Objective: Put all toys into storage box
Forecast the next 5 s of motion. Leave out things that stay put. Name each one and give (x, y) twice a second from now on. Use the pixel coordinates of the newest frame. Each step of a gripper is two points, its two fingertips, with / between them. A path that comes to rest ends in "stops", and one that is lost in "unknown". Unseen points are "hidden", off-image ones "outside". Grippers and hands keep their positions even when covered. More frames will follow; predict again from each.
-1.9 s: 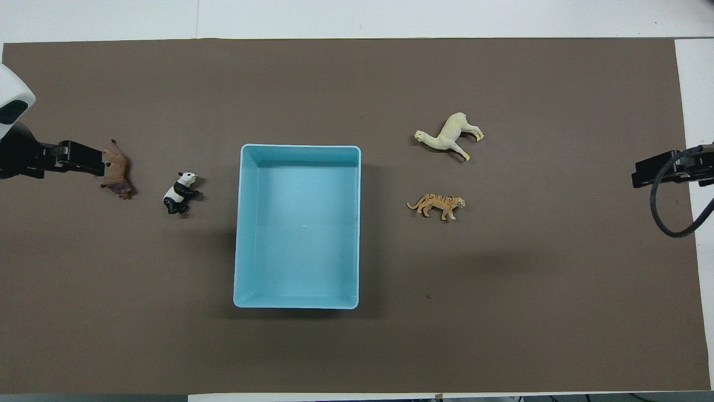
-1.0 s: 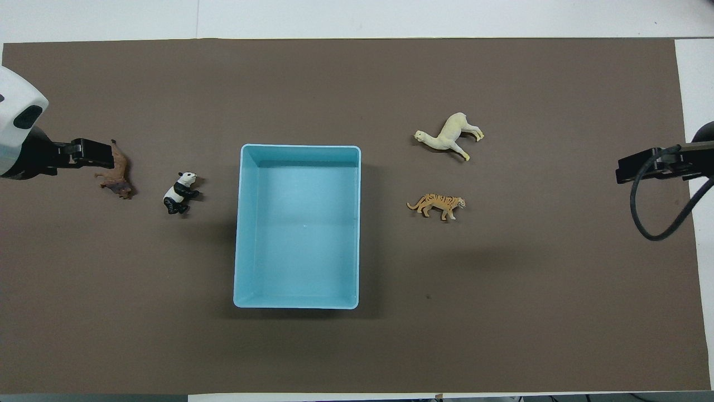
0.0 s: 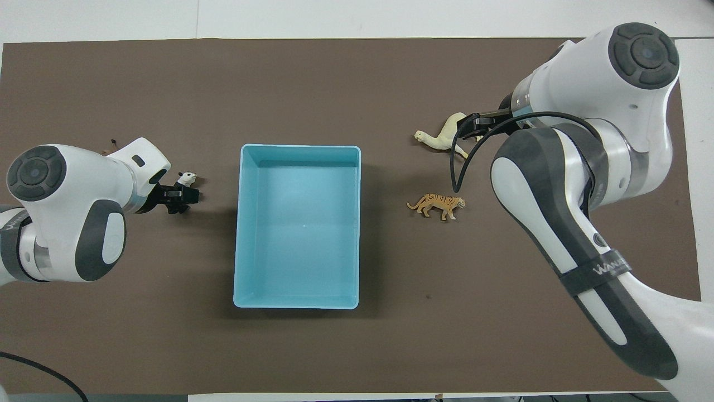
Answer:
black and white toy panda: (181, 193) (181, 193) (181, 193) (173, 184) (200, 173) (254, 185) (278, 206) (300, 216) stops
orange toy tiger: (438, 205) (438, 205) (438, 205) (438, 205) (438, 205) (438, 205) (437, 209) (434, 209) (549, 190) (596, 203) (570, 173)
robot's left gripper: (191, 197)/(150, 196) (189, 197)/(150, 190) (200, 200)/(167, 193) (187, 196)/(166, 193) (189, 170)/(165, 172) (283, 191)/(259, 196) (286, 208)/(257, 214) (301, 209)/(257, 221) (223, 183)/(181, 204) (118, 175)/(73, 185) (107, 164)/(65, 171)
robot's right gripper: (508, 127)/(463, 132) (467, 145)/(424, 139) (445, 180)/(419, 146) (443, 203)/(434, 165) (442, 219)/(435, 180) (447, 226)/(441, 188) (446, 224)/(440, 195) (443, 219)/(437, 196) (554, 195)/(537, 175) (617, 195)/(592, 186) (586, 165)/(560, 154)

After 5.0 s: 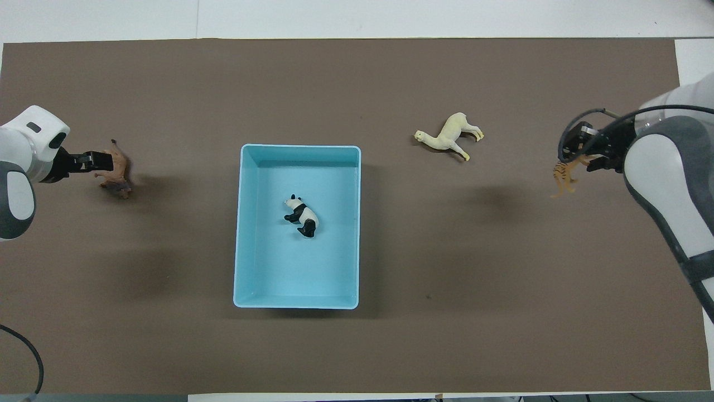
orange toy tiger: (569, 172) (457, 137) (272, 166) (277, 189) stops
brown toy lion: (117, 172) (117, 172) (117, 172) (117, 172) (116, 170) (126, 159) (231, 155) (282, 173) (296, 185) stops
cream toy llama: (451, 135) (451, 135) (451, 135) (451, 135) (451, 135) (451, 135) (451, 135) (451, 135) (450, 136) (447, 137) (381, 113)
robot's left gripper: (108, 164)/(66, 171) (114, 162)/(75, 169) (123, 172)/(84, 179) (126, 175)/(94, 182) (123, 175)/(95, 181) (132, 157)/(101, 167) (243, 153)/(213, 171) (303, 172)/(275, 190) (303, 166)/(266, 192) (202, 155)/(158, 182) (110, 168)/(55, 186)
robot's right gripper: (581, 162)/(556, 150) (419, 131)/(399, 108) (299, 169)/(278, 140) (386, 145)/(351, 112) (478, 131)/(449, 98) (473, 156)/(452, 123) (477, 155)/(456, 123) (473, 144)/(452, 113) (470, 147)/(448, 119) (456, 137)/(443, 124) (379, 115)/(367, 94)

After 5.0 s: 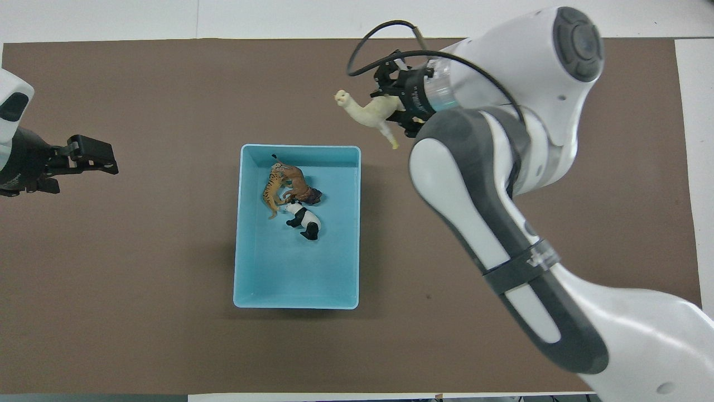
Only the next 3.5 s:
cream toy llama: (378, 112) (264, 163) (271, 219) stops
robot's left gripper: (109, 170)/(53, 187) (92, 176)/(34, 187) (98, 182)/(41, 188) (103, 187)/(46, 190) (99, 183)/(43, 187) (102, 186)/(45, 189) (93, 183)/(34, 186) (88, 183)/(29, 186)
robot's right gripper: (370, 116)/(358, 95) (275, 177)/(254, 146) (330, 163)/(301, 123) (474, 130)/(427, 110) (654, 134)/(596, 129) (693, 170)/(636, 165) (702, 171)/(643, 168) (701, 169)/(642, 171)

